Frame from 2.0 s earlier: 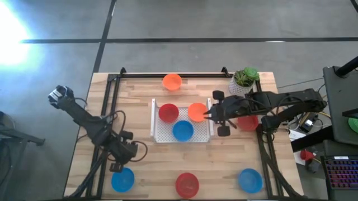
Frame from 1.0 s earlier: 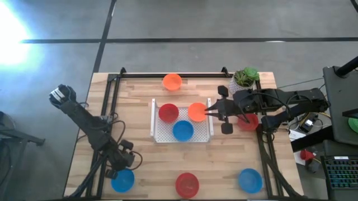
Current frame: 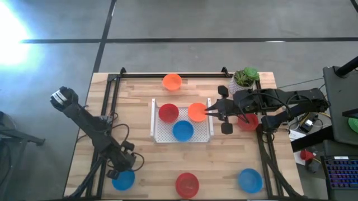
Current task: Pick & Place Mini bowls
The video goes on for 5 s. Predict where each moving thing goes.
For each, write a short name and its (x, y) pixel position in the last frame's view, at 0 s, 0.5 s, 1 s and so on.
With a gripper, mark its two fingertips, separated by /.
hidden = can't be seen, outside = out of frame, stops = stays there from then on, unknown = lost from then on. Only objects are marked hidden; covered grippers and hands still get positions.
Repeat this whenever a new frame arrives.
blue mini bowl: (123, 178) (133, 170) (143, 162) (157, 143) (172, 122) (180, 122) (181, 124) (181, 124) (182, 124) (182, 127) (183, 128)
robot's left gripper: (127, 167)/(126, 170) (130, 167)/(130, 167) (140, 159)/(140, 159) (158, 128)/(158, 128) (172, 108)/(172, 108) (180, 113)/(180, 113) (181, 115)/(181, 115) (181, 115)/(181, 115) (182, 115)/(182, 115) (182, 117)/(182, 117) (182, 118)/(182, 118)

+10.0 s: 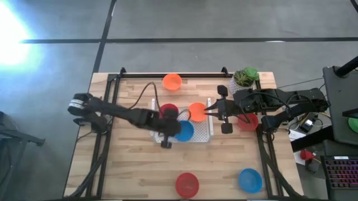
red mini bowl: (187, 185) (187, 185) (187, 185) (187, 185) (187, 185) (187, 185) (185, 183) (182, 178) (178, 159) (173, 122) (170, 105)
robot's left gripper: (180, 131)/(180, 131) (177, 159)/(177, 159) (177, 158)/(176, 162) (176, 164)/(176, 168) (179, 169)/(179, 173) (183, 173)/(183, 177) (182, 174)/(182, 178) (181, 173)/(181, 174) (179, 149)/(179, 150) (168, 104)/(168, 104) (167, 95)/(167, 95)
robot's right gripper: (205, 114)/(205, 111) (205, 114)/(205, 111) (205, 114)/(205, 111) (208, 126)/(207, 123) stops

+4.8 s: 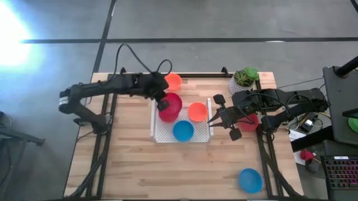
red mini bowl: (171, 104) (170, 107) (169, 109) (169, 110) stops
robot's left gripper: (167, 95)/(167, 95) (169, 99)/(169, 99) (169, 100)/(169, 100) (169, 99)/(169, 100) (169, 96)/(170, 99) (168, 97)/(168, 98) (166, 95)/(166, 95) (167, 100)/(167, 100) (165, 102)/(165, 102) (172, 101)/(172, 101) (170, 111)/(170, 111)
robot's right gripper: (209, 126)/(208, 124) (209, 126)/(208, 124) (209, 126)/(208, 124) (209, 126)/(208, 124) (209, 126)/(208, 124) (209, 126)/(208, 124) (209, 126)/(208, 124) (209, 126)/(208, 124) (209, 126)/(208, 124) (213, 122)/(212, 119) (223, 118)/(223, 116)

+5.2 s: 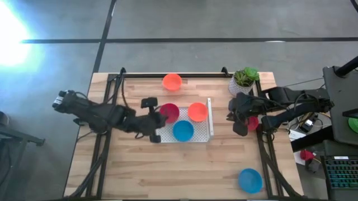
red mini bowl: (247, 121) (247, 121) (247, 121) (247, 121) (247, 121) (247, 121) (247, 121) (247, 122) (246, 122) (243, 120) (237, 110)
robot's left gripper: (169, 116)/(169, 116) (167, 122)/(167, 122) (167, 122)/(167, 122) (167, 122)/(167, 122) stops
robot's right gripper: (227, 119)/(227, 117) (235, 123)/(236, 121) (240, 125)/(241, 123) (241, 125)/(243, 124) (240, 126)/(242, 125) (239, 126)/(241, 125) (239, 126)/(240, 125) (238, 124)/(240, 123) (238, 125)/(239, 124) (236, 126)/(236, 126) (233, 119)/(233, 119)

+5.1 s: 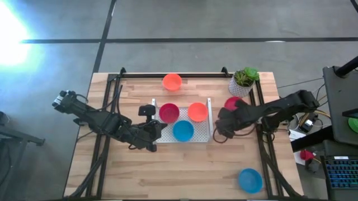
red mini bowl: (235, 108) (225, 100) (215, 93) (211, 91) (209, 91) (209, 90) (209, 89) (208, 89) (200, 89) (191, 89) (181, 88)
robot's left gripper: (167, 124)/(167, 124) (168, 117)/(168, 119) (174, 98)/(177, 104) (185, 91)/(188, 96) (194, 86)/(198, 91) (198, 82)/(202, 87) (197, 80)/(201, 84) (197, 80)/(200, 83) (198, 81)/(198, 81) (195, 79)/(195, 79) (180, 76)/(180, 76)
robot's right gripper: (230, 117)/(230, 117) (220, 109)/(220, 109) (214, 102)/(214, 102) (211, 99)/(211, 99) (210, 98)/(210, 98) (210, 98)/(210, 98) (210, 98)/(210, 98) (210, 98)/(210, 98) (210, 99)/(210, 98) (211, 101)/(209, 97) (211, 104)/(209, 99)

